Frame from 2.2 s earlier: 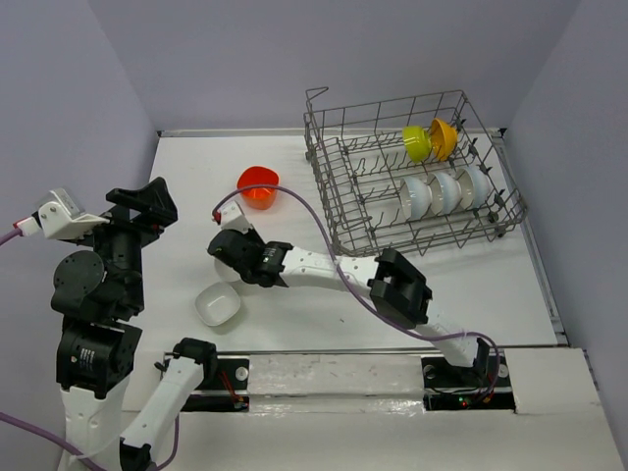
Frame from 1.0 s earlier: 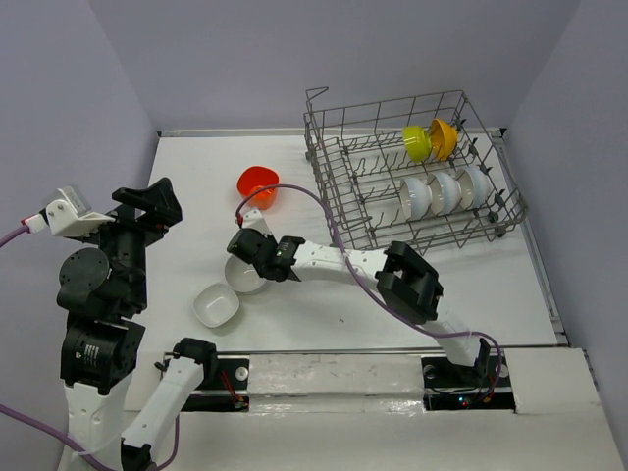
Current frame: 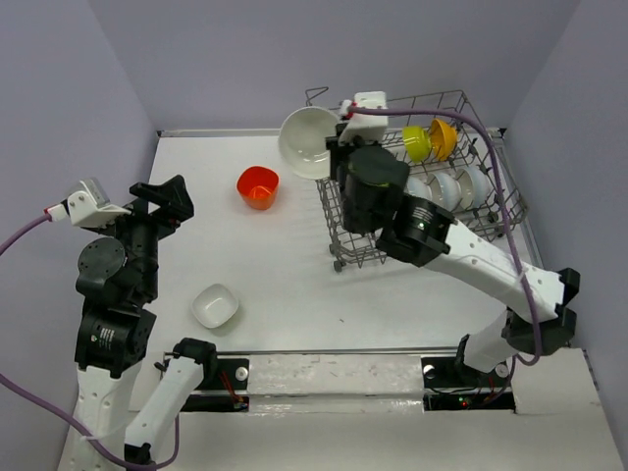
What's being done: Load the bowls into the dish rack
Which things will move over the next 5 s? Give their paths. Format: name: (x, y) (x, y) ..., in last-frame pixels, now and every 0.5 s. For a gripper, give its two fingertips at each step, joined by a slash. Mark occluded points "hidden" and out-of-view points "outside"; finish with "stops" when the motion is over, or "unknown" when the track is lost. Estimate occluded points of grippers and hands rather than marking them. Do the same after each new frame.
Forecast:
round white bowl: (313, 143) (354, 150) (392, 153) (402, 154) (395, 166) (392, 172) (391, 177) (394, 177) (400, 157) (383, 147) (368, 158)
robot's left gripper: (147, 192)/(181, 173) (161, 186)/(195, 170) (169, 185)/(203, 170) (173, 185)/(207, 170) (176, 184)/(210, 171) (176, 184)/(210, 171) (177, 184)/(211, 171) (179, 184)/(213, 171) (192, 182)/(226, 171) (263, 164)/(292, 159) (315, 160)/(340, 157)
robot's right gripper: (348, 130)/(349, 130) (405, 117)/(406, 117) (409, 137)/(409, 137) (417, 142)/(418, 142) (410, 149)/(410, 148) (406, 153)/(406, 153) (403, 160)/(403, 160) (403, 163)/(404, 163) (418, 142)/(419, 142) (422, 128)/(423, 128) (397, 142)/(397, 142)

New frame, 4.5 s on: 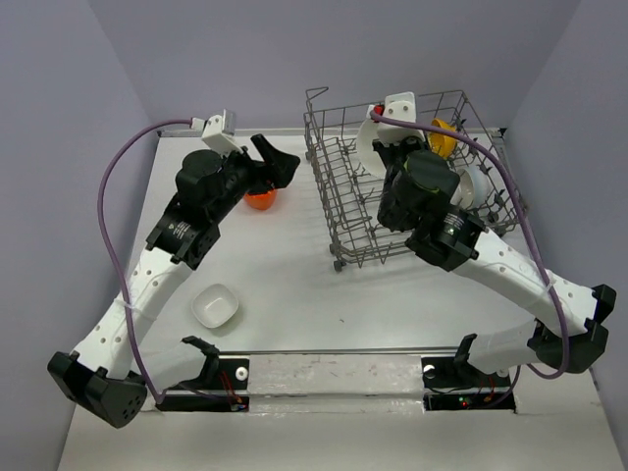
round white bowl: (383, 147) (368, 158) (358, 165) (355, 167) (357, 165) (361, 164) (360, 160) (361, 159) (370, 147) (362, 123) (352, 118)
robot's left gripper: (268, 162)/(296, 157) (317, 161)/(342, 158) (334, 157)/(351, 156) (341, 163)/(341, 163) (344, 163)/(344, 163) (348, 162)/(348, 162) (348, 159)/(348, 159) (349, 153)/(349, 153) (355, 146)/(355, 146) (358, 114)/(358, 114) (332, 124)/(332, 124)
robot's right gripper: (420, 129)/(420, 129) (396, 142)/(397, 142) (388, 144)/(389, 144) (381, 144)/(382, 144) (391, 146)/(392, 145) (395, 145)/(400, 145) (393, 138)/(409, 137) (399, 131)/(423, 130) (409, 128)/(437, 127) (409, 114)/(446, 110) (404, 120)/(449, 102)

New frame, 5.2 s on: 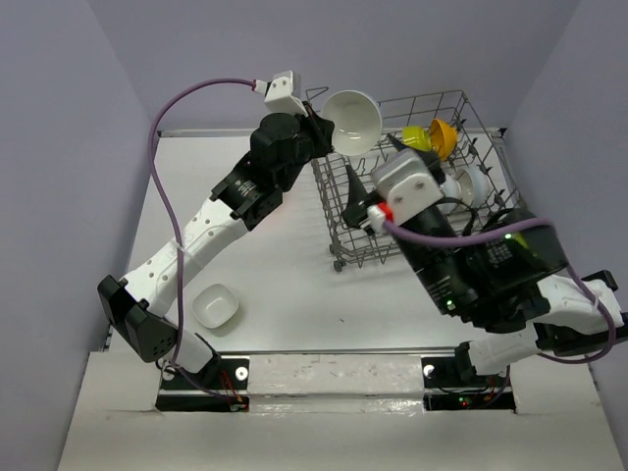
round white bowl: (351, 123) (348, 120) (338, 114) (328, 107) (327, 109) (328, 108) (329, 109) (331, 111) (331, 113) (320, 108) (319, 109)
robot's left gripper: (331, 123)/(331, 123) (327, 120)/(327, 120) (318, 115)/(318, 115) (306, 108)/(306, 108) (305, 110)/(305, 110) (307, 110)/(307, 110) (307, 110)/(307, 110) (307, 111)/(307, 111) (310, 114)/(310, 114) (297, 108)/(297, 108) (296, 109)/(296, 109)
robot's right gripper: (346, 158)/(384, 130) (305, 206)/(330, 174) (333, 176)/(372, 141) (362, 69)/(440, 42) (425, 1)/outside (301, 92)/(373, 31) (335, 39)/(423, 4) (331, 88)/(406, 63) (329, 145)/(412, 125) (351, 44)/(434, 29) (377, 15)/(444, 10)

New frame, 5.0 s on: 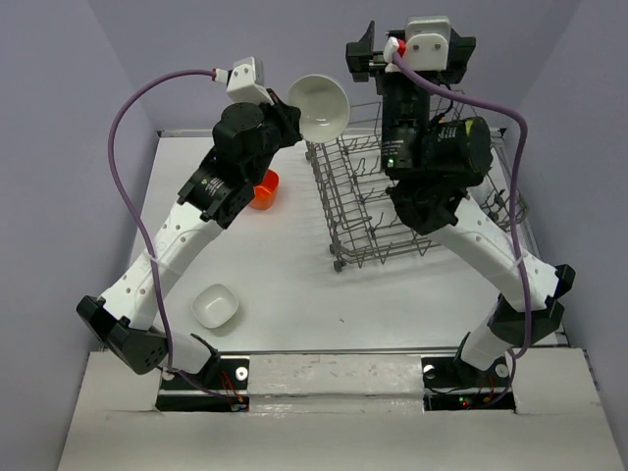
round white bowl: (319, 109) (315, 108) (316, 109) (317, 110) (318, 112) (329, 109) (344, 102) (354, 97) (359, 94) stops
robot's left gripper: (296, 109)/(296, 109) (293, 109)/(293, 109) (294, 110)/(294, 110) (296, 110)/(296, 110) (296, 112)/(296, 112) (300, 113)/(300, 113) (327, 96)/(327, 96) (334, 88)/(334, 88) (340, 97)/(340, 97) (336, 96)/(336, 96) (331, 93)/(331, 93)
robot's right gripper: (377, 15)/(444, 10) (394, 7)/(454, 5) (393, 15)/(449, 15) (371, 32)/(425, 17) (365, 65)/(406, 42) (356, 85)/(390, 65) (354, 94)/(385, 76) (355, 93)/(382, 82) (364, 89)/(389, 80) (370, 86)/(388, 80) (372, 86)/(384, 82)

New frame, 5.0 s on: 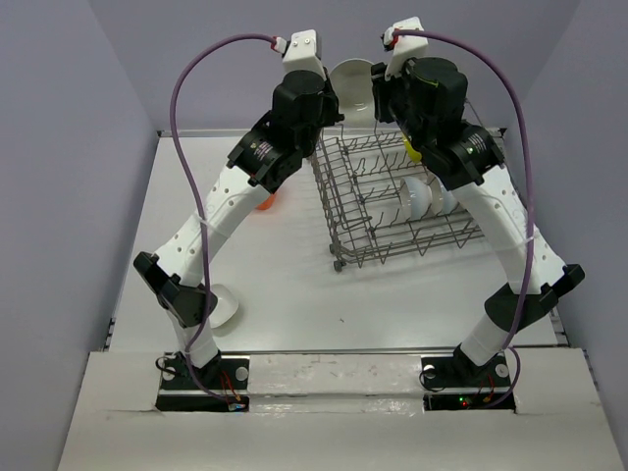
round white bowl: (356, 92) (354, 90) (352, 88) (352, 88) (351, 102) (357, 108) (386, 112) (402, 130) (406, 147) (398, 159) (401, 165)
robot's left gripper: (331, 93)/(331, 93) (329, 91)/(329, 91) (326, 89)/(326, 89) (328, 87)/(328, 87) (313, 80)/(346, 74) (290, 94)/(324, 87) (249, 138)/(281, 132) (232, 161)/(263, 157) (228, 171)/(259, 168) (227, 174)/(258, 172) (227, 176)/(259, 174)
robot's right gripper: (372, 86)/(384, 82) (370, 87)/(382, 83) (367, 88)/(377, 84) (373, 81)/(380, 79) (376, 87)/(377, 87) (387, 93)/(389, 93) (421, 97)/(423, 97) (424, 118)/(426, 118) (424, 134)/(425, 133) (413, 145)/(414, 144) (416, 151)/(417, 150)

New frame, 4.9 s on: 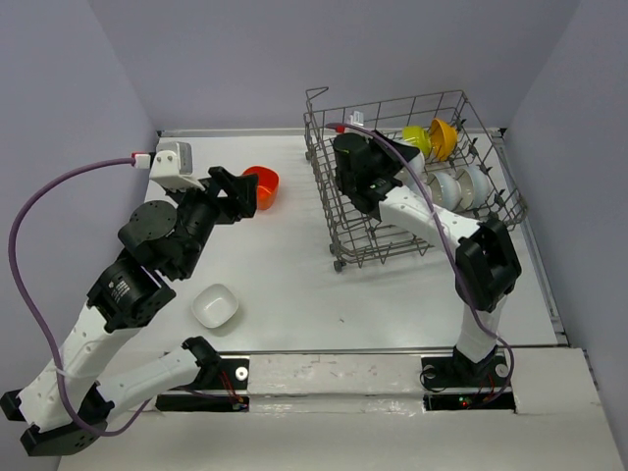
round white bowl: (402, 163) (394, 176) (395, 176) (396, 176) (397, 174) (400, 167) (406, 151) (380, 129) (348, 162) stops
robot's left gripper: (226, 176)/(258, 174) (229, 178)/(262, 176) (229, 177)/(262, 176) (233, 177)/(267, 176) (241, 178)/(274, 177) (245, 179)/(278, 179) (260, 176)/(291, 175) (279, 169)/(309, 167) (296, 151)/(323, 149) (312, 153)/(334, 152) (328, 156)/(328, 156)
robot's right gripper: (418, 149)/(419, 148) (408, 157)/(409, 157) (408, 158)/(409, 157) (410, 160)/(411, 159) (412, 161)/(413, 160) (411, 157)/(412, 156) (435, 139)/(436, 139) (414, 115)/(416, 115) (377, 146)/(379, 145) (371, 148)/(373, 147) (370, 149)/(372, 148)

